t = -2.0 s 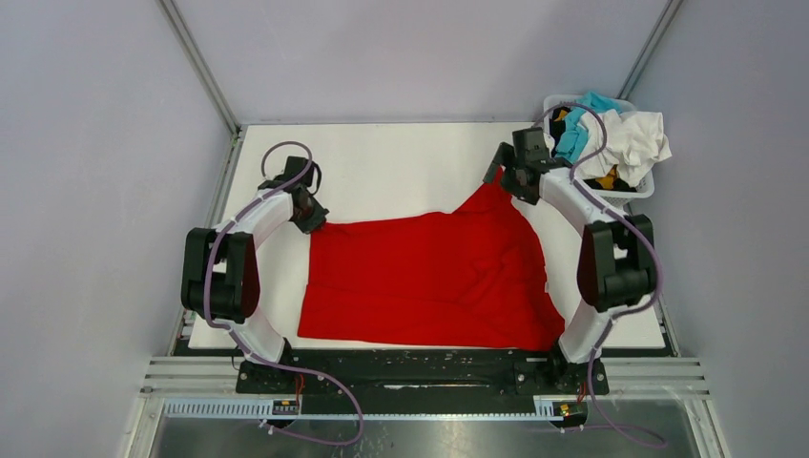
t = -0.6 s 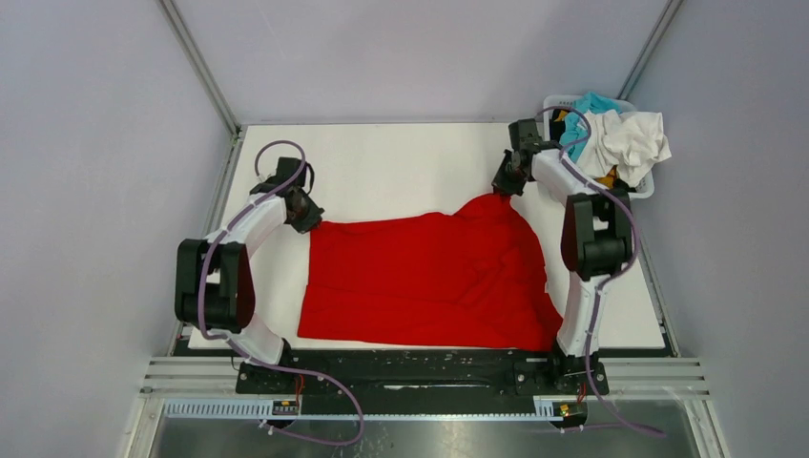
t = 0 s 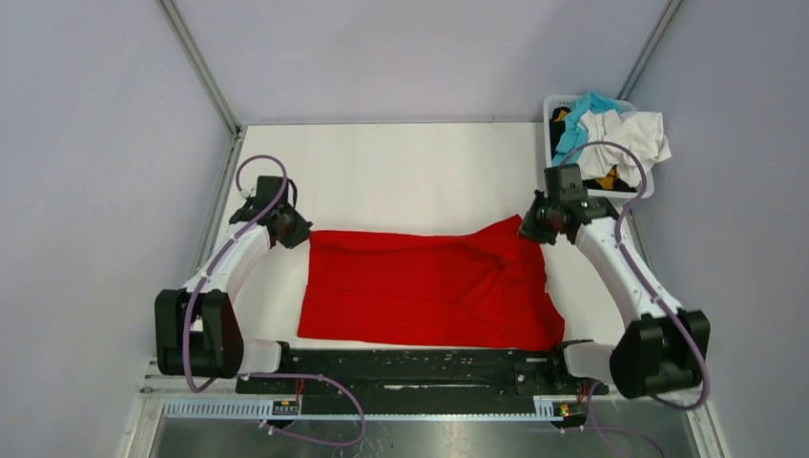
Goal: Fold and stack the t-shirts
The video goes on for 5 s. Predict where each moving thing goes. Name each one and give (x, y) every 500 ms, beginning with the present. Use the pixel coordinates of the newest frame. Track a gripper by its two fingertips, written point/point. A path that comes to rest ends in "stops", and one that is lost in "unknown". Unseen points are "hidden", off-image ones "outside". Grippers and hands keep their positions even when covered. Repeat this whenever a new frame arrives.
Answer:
red t-shirt: (432, 287) (431, 294) (431, 297) (431, 297) (428, 287) (417, 255) (416, 242) stops
robot's left gripper: (307, 235)/(308, 235) (306, 245)/(306, 244) (297, 275)/(303, 269) (287, 269)/(312, 242) (322, 282)/(348, 260) (337, 297)/(362, 274) (368, 321)/(394, 301) (410, 313)/(441, 303) (325, 292)/(355, 273) (316, 309)/(346, 290) (312, 312)/(341, 291)
robot's right gripper: (518, 235)/(518, 235) (513, 288)/(513, 288) (503, 329)/(520, 336) (495, 304)/(528, 312) (473, 285)/(505, 297) (437, 193)/(464, 208) (418, 161)/(440, 176) (426, 148)/(453, 156) (432, 239)/(461, 237) (403, 322)/(431, 313) (380, 329)/(407, 318)

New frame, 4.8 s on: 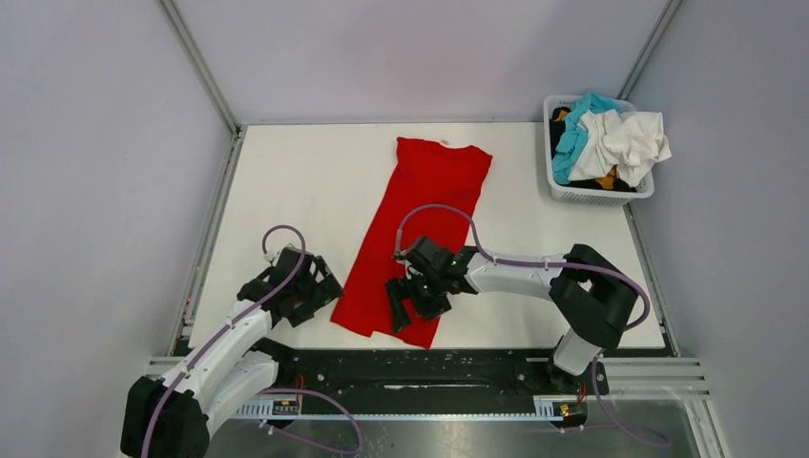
red t-shirt: (418, 240) (418, 240) (418, 240) (418, 242) (418, 245) (420, 249) (423, 235) (425, 223) (426, 217) stops
robot's left gripper: (312, 313)/(342, 292) (315, 313)/(343, 293) (329, 312)/(345, 300) (343, 312)/(346, 309) (343, 319)/(344, 318) (346, 318)/(347, 318) (364, 277)/(364, 277) (381, 225)/(382, 225) (387, 200)/(388, 200) (374, 185)/(400, 168) (349, 237)/(378, 221)
robot's right gripper: (394, 331)/(421, 321) (362, 337)/(387, 323) (407, 346)/(430, 326) (415, 344)/(435, 327) (418, 348)/(430, 337) (427, 349)/(427, 349) (432, 315)/(432, 315) (439, 266)/(439, 266) (448, 244)/(448, 244) (455, 209)/(482, 218) (443, 251)/(474, 251)

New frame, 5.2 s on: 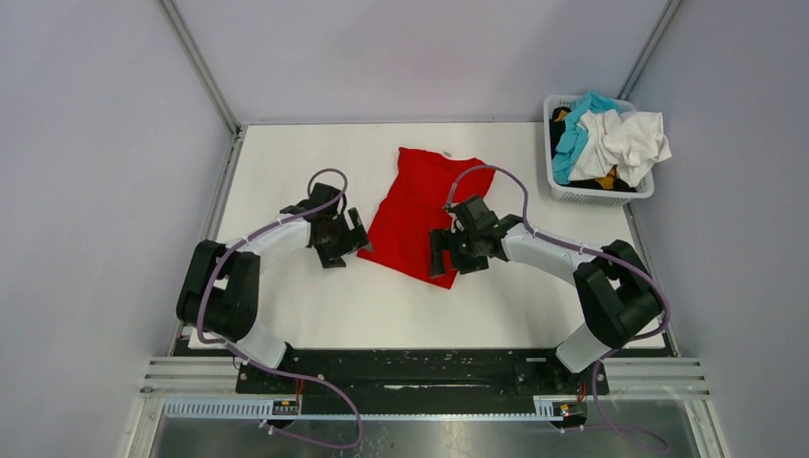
red t-shirt: (426, 215) (427, 215) (426, 224) (424, 238) (425, 246) (427, 247) (428, 239) (429, 234) (423, 241) (418, 252) (418, 256)
robot's left gripper: (346, 263)/(371, 249) (362, 259)/(375, 251) (373, 251)/(374, 250) (356, 295)/(357, 295) (364, 248)/(365, 247) (388, 205)/(389, 205) (402, 194)/(405, 193) (389, 190)/(419, 180) (394, 210)/(424, 200) (373, 243)/(405, 234) (383, 248)/(416, 241)
robot's right gripper: (431, 274)/(459, 271) (431, 285)/(452, 282) (440, 282)/(443, 282) (438, 325)/(439, 325) (454, 302)/(455, 302) (472, 261)/(473, 262) (477, 243)/(481, 246) (472, 222)/(497, 234) (422, 248)/(443, 260) (434, 266)/(457, 275) (441, 255)/(464, 260)

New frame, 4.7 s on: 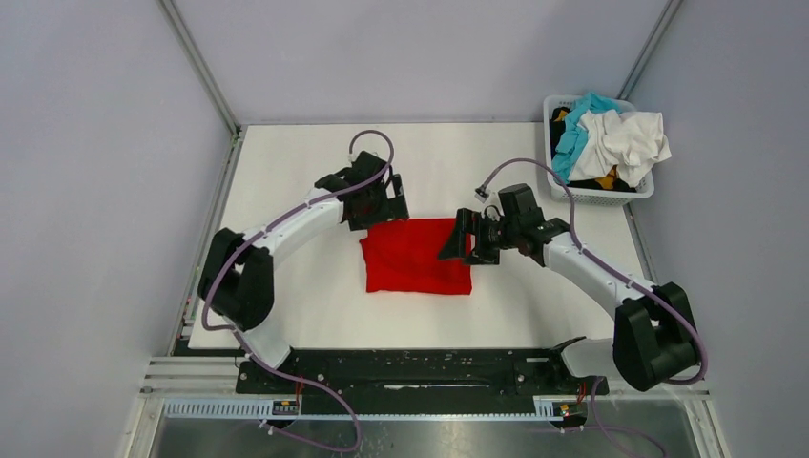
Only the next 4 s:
red t-shirt: (417, 257) (418, 256) (418, 256) (418, 256) (385, 225) (315, 179) (288, 169) (282, 167) (282, 167)
robot's left gripper: (372, 225)/(406, 217) (375, 279)/(408, 271) (360, 255)/(394, 247) (371, 257)/(383, 254) (349, 209)/(350, 209) (277, 167)/(279, 167) (255, 157)/(257, 157) (233, 149)/(264, 145) (291, 136)/(328, 125)
robot's right gripper: (438, 257)/(461, 261) (457, 247)/(481, 257) (470, 242)/(494, 250) (472, 248)/(497, 255) (474, 252)/(500, 259) (479, 252)/(506, 260) (483, 251)/(512, 258) (487, 249)/(517, 256) (496, 244)/(528, 251)

